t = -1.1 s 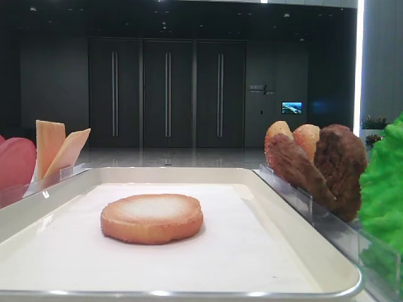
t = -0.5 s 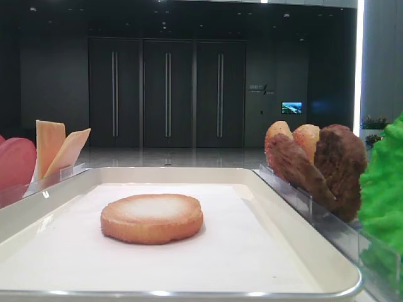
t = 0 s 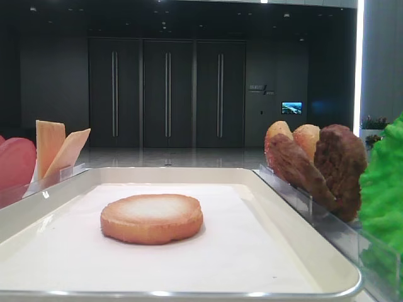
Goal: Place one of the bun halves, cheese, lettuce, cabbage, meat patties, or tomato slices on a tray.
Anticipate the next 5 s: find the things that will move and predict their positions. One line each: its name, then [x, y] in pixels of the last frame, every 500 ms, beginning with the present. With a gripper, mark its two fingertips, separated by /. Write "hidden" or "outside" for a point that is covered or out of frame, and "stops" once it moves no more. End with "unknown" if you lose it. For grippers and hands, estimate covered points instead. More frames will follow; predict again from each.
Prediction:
green lettuce leaf: [389, 187] [389, 187] [389, 187] [389, 187] [380, 144] [366, 77] [159, 47] [100, 108] [99, 126] [102, 136] [103, 154]
robot's right gripper: outside outside outside outside outside [366, 11]/[368, 11] outside [88, 72]/[91, 74] [92, 104]/[94, 105] [113, 104]/[115, 105] [108, 128]/[110, 129]

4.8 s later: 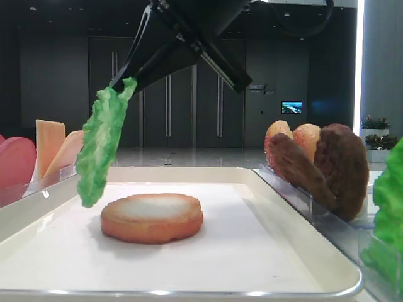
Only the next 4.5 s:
green lettuce leaf: [103, 142] [103, 172] [119, 167] [129, 188] [134, 205] [135, 209] stops
robot's right gripper: [110, 105]/[111, 106] [114, 134]/[116, 135] [130, 129]/[131, 130] [166, 142]/[191, 155] [248, 85]/[278, 86] outside outside stops

